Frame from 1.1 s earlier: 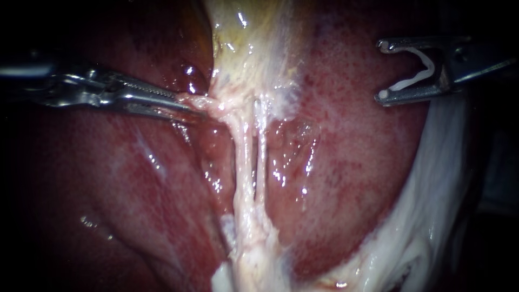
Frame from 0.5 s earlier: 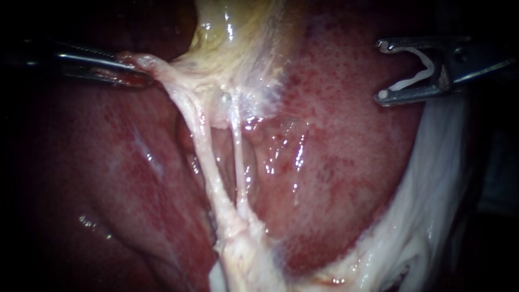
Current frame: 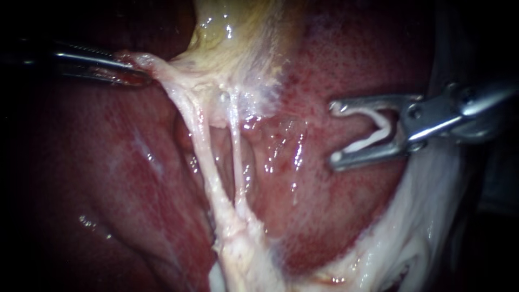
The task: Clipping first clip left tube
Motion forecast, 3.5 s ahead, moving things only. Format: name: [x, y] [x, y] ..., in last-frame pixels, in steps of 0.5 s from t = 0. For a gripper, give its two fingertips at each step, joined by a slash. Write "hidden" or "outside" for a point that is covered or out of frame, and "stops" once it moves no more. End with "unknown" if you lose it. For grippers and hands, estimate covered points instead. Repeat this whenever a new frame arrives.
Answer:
white surgical clip: [362, 131] [285, 188] [268, 198] [251, 206] [234, 215] [214, 233] [212, 242] [206, 232]
right gripper: [331, 107]/[332, 161] [258, 166]/[255, 217] [243, 179]/[238, 225] [228, 188]/[223, 231] [210, 197]/[205, 240] [184, 216]/[182, 261] [181, 228]/[180, 267] [175, 230]/[174, 239]

